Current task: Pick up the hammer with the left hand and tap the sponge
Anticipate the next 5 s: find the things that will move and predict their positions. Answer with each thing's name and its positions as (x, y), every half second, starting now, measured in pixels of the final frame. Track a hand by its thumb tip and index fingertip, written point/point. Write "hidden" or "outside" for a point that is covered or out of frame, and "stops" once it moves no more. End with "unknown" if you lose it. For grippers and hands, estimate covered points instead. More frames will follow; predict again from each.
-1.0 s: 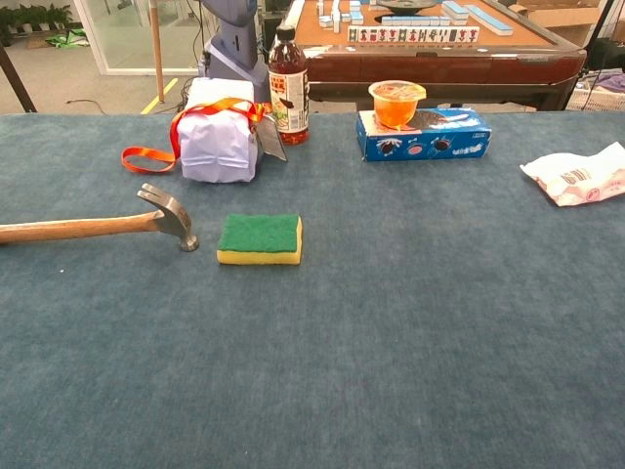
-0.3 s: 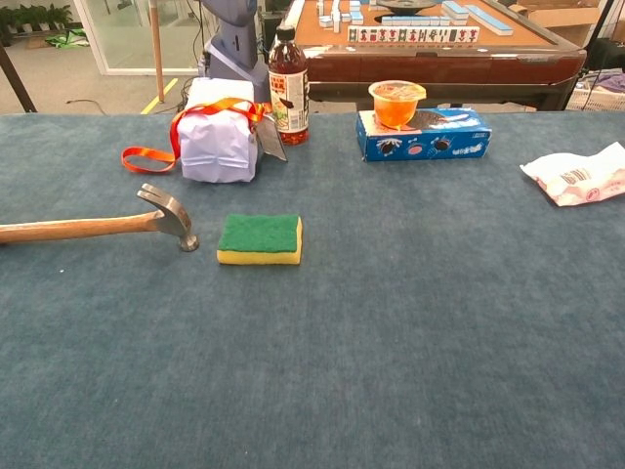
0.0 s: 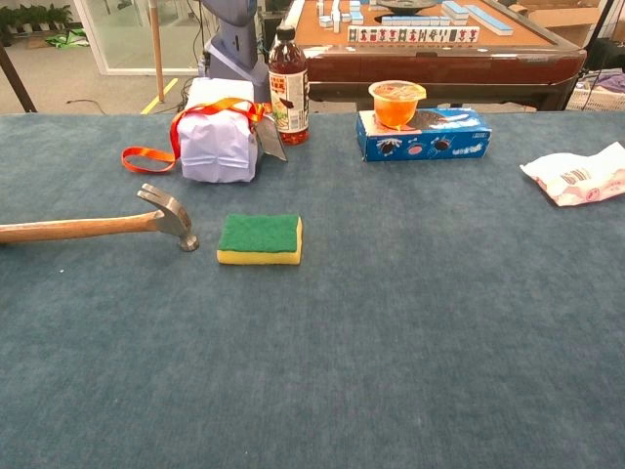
wooden-handled claw hammer: (100, 225) (100, 225) (100, 225) (100, 225) (100, 225) (100, 225) (100, 225) (100, 225) (100, 222) (107, 202) (127, 167)
five-fingered robot hand: outside (67, 203)/(107, 156) (99, 230)/(131, 195) (110, 235)/(134, 211) (115, 241)/(132, 221) (119, 244)/(133, 226) (120, 239)/(134, 228) (121, 236)/(134, 234) (123, 231)/(132, 230) (134, 212)/(142, 215) (152, 178)/(163, 184)

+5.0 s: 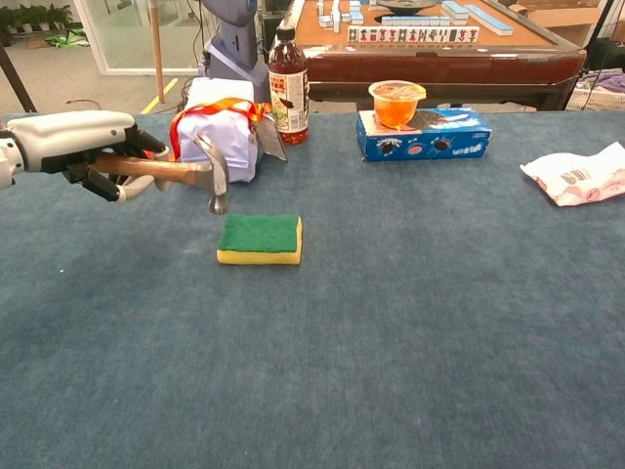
wooden-handled claw hammer: (127, 167) (164, 147) (160, 105) (155, 82) (175, 149) (182, 178) (150, 86) (159, 179) (164, 183) (145, 182) (127, 206)
five-fingered robot hand: (152, 178)/(163, 184) (188, 158)/(203, 165) (182, 112)/(200, 121) (174, 81)/(195, 92) (200, 155)/(213, 162) (208, 188)/(221, 193) (168, 88)/(189, 99) (186, 190)/(197, 195) (191, 193)/(199, 201) (173, 193)/(182, 199) (150, 185)/(172, 151)

